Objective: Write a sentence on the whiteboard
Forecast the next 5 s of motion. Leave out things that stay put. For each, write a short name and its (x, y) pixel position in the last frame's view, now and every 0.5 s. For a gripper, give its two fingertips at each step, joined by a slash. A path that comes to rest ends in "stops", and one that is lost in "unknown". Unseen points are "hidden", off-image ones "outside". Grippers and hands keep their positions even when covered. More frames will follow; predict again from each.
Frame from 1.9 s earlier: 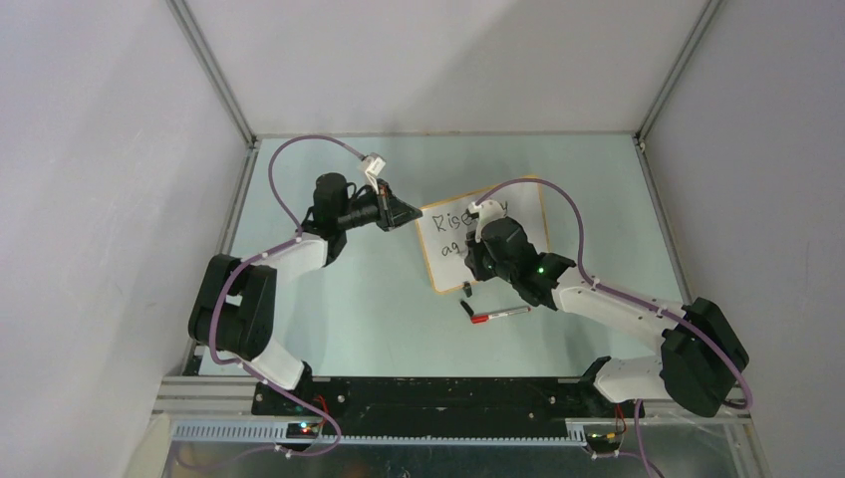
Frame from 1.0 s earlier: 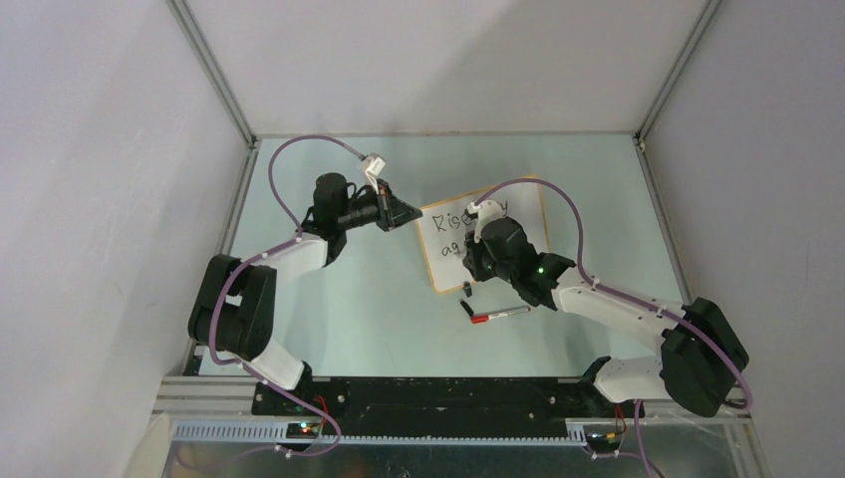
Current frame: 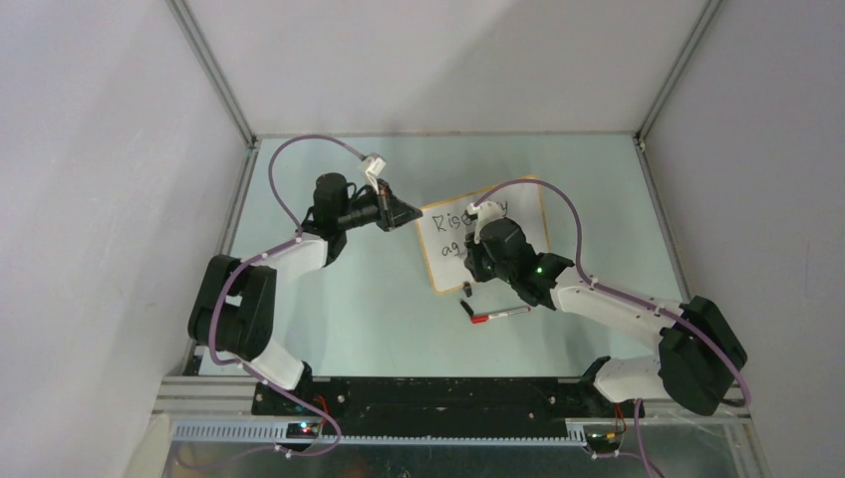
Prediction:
black marker: (470, 239) (472, 237) (474, 236) (475, 234) (483, 225) stops
robot's right gripper: (468, 261)/(471, 260) (469, 261)/(472, 259) (470, 259)/(473, 258) (472, 257)/(475, 256) (476, 245)/(479, 244) stops

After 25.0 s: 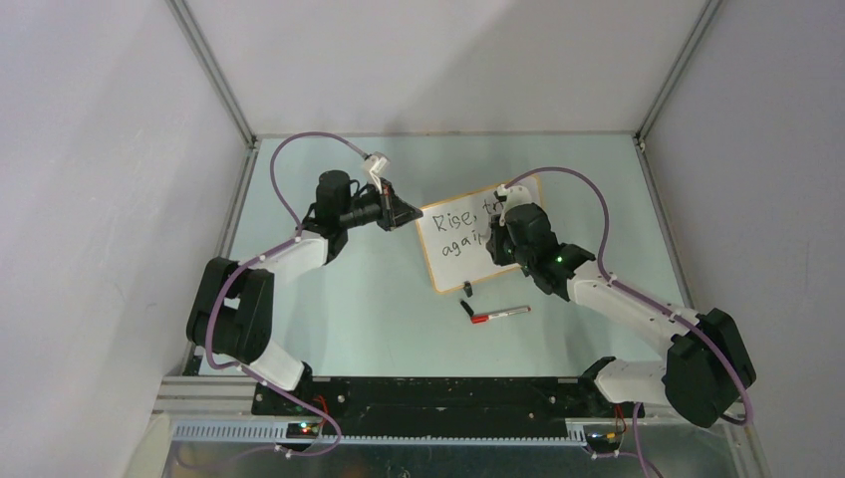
black marker: (495, 223) (494, 220) (496, 218) (498, 218) (498, 219) (498, 220) (500, 224) (506, 222) (512, 228) (522, 234) (523, 234)
robot's right gripper: (490, 244)/(493, 243) (489, 241)/(492, 240) (491, 239)/(494, 239) (493, 239)/(496, 239) (493, 240)/(496, 239) (494, 242)/(497, 242) (496, 248)/(499, 248) (499, 241)/(502, 241) (505, 247)/(508, 246) stops

